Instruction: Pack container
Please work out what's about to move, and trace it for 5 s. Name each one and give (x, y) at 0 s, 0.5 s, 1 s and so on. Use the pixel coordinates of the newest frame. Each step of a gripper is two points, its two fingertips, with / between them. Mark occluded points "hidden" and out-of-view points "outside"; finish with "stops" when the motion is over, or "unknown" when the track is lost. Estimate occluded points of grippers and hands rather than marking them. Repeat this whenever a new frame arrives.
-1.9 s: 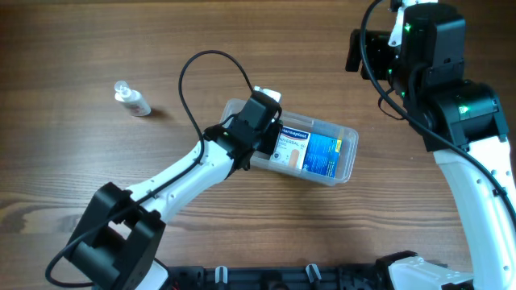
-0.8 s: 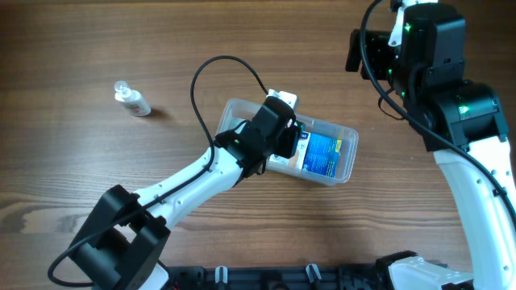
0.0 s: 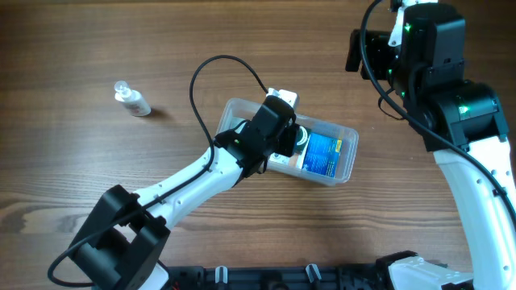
small white bottle: (133, 100) (133, 100) (133, 100) (133, 100) (133, 100) (133, 100) (133, 100) (133, 100) (135, 99) (171, 101) (212, 116)
robot's left gripper: (285, 126)/(297, 130) (278, 140)/(278, 140) (148, 105)/(172, 102) (117, 119)/(144, 107) (92, 95)/(123, 81) (105, 92)/(131, 86) (113, 95)/(136, 91) (116, 94)/(135, 91) (125, 91)/(129, 91) (160, 88)/(165, 89) (204, 115)/(210, 117)

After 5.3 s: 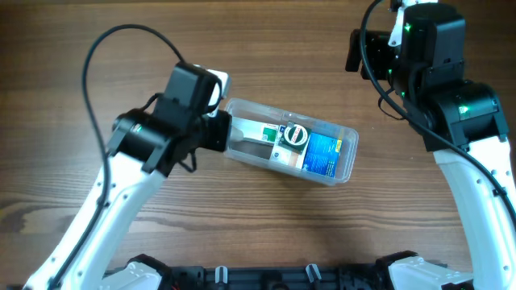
small white bottle: (226, 131) (244, 141) (249, 142) stops
robot's left gripper: (217, 122)/(223, 124) (235, 130)/(241, 132) (245, 135)/(251, 137) (243, 129)/(258, 133) (244, 132)/(264, 137) (207, 113)/(234, 118) (99, 127)/(152, 113) (98, 133)/(151, 119) stops
robot's right gripper: (354, 37)/(406, 40) (354, 37)/(406, 40) (354, 37)/(406, 40) (354, 37)/(406, 40) (354, 37)/(406, 40) (354, 37)/(406, 40) (354, 37)/(406, 40) (354, 37)/(406, 40) (356, 38)/(409, 39) (427, 77)/(500, 76) (390, 141)/(443, 143)

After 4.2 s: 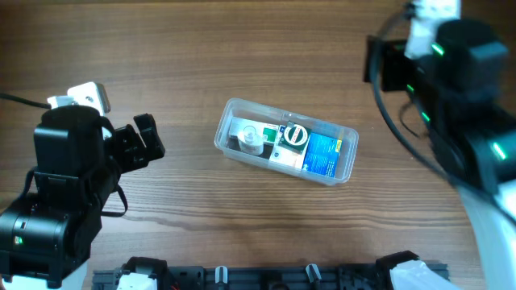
robot's left gripper: (98, 133)/(151, 119) (98, 133)/(151, 119) (98, 133)/(151, 119) (98, 133)/(151, 119) (98, 133)/(151, 119) (98, 133)/(151, 119) (105, 136)/(152, 124) (131, 169)/(171, 163) (150, 174)/(187, 172) stops
robot's right gripper: (378, 42)/(439, 36) (419, 106)/(482, 110) (372, 159)/(418, 158) (362, 166)/(404, 165) stops

